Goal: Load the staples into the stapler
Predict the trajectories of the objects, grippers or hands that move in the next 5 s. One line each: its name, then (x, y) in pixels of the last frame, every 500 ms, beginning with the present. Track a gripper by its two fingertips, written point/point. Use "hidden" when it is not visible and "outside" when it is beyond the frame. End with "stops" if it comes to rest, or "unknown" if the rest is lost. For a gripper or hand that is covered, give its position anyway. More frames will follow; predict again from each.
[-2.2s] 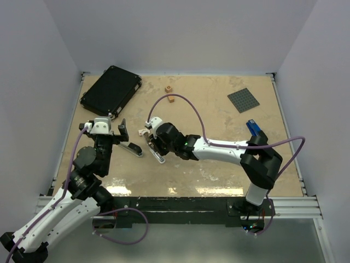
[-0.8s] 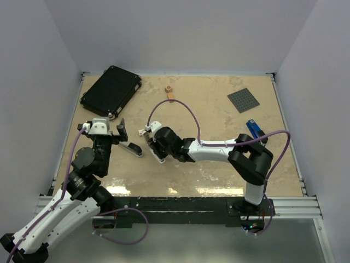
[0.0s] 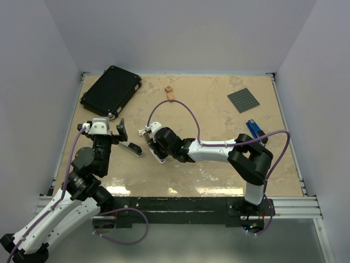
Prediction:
robot's left gripper: (98, 117)/(122, 118) (98, 117)/(122, 118) (98, 117)/(122, 118) (98, 117)/(122, 118) (98, 117)/(122, 118) (99, 117)/(123, 118) (99, 117)/(123, 118) (99, 117)/(123, 118) (99, 117)/(123, 118) (101, 117)/(125, 119) (115, 117)/(137, 122)
robot's right gripper: (155, 151)/(157, 150) (155, 151)/(157, 150) (155, 152)/(157, 150) (156, 151)/(157, 150) (155, 153)/(158, 150) (155, 153)/(160, 148) (154, 145)/(159, 140) (154, 149)/(159, 144) (156, 151)/(161, 146) (159, 153)/(164, 148) (161, 156)/(168, 147)

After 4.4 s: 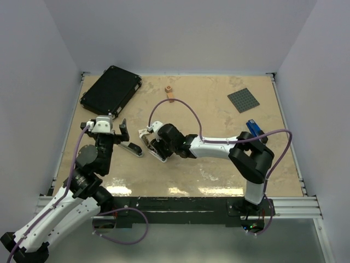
white stapler: (154, 150) (154, 150) (154, 151) (154, 151) (155, 152) (156, 153) (157, 154) stops
robot's left gripper: (101, 117)/(125, 118) (113, 117)/(135, 121) (121, 119)/(140, 124) (130, 122)/(147, 127) (138, 128)/(151, 133) (142, 135)/(150, 138) (151, 138)/(155, 141) (157, 142)/(161, 144) (167, 147)/(174, 149) (158, 146)/(170, 149) (131, 125)/(149, 127)
robot's right gripper: (159, 153)/(163, 148) (159, 153)/(166, 145) (162, 160)/(169, 151) (160, 161)/(165, 152) (161, 160)/(164, 154) (162, 158)/(163, 156) (162, 158)/(163, 156) (163, 159)/(164, 157) (164, 159)/(165, 157) (162, 159)/(164, 156) (162, 159)/(168, 150)

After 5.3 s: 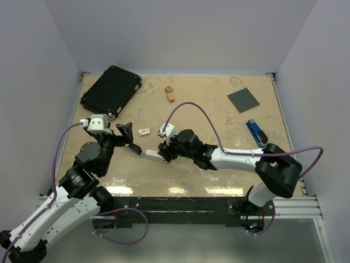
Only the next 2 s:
robot's left gripper: (111, 122)/(131, 122) (102, 124)/(123, 123) (100, 125)/(122, 123) (89, 126)/(110, 119) (71, 128)/(91, 116)
robot's right gripper: (158, 153)/(163, 145) (157, 157)/(160, 152) (159, 150)/(167, 141) (204, 100)/(223, 99) (271, 107)/(293, 113)

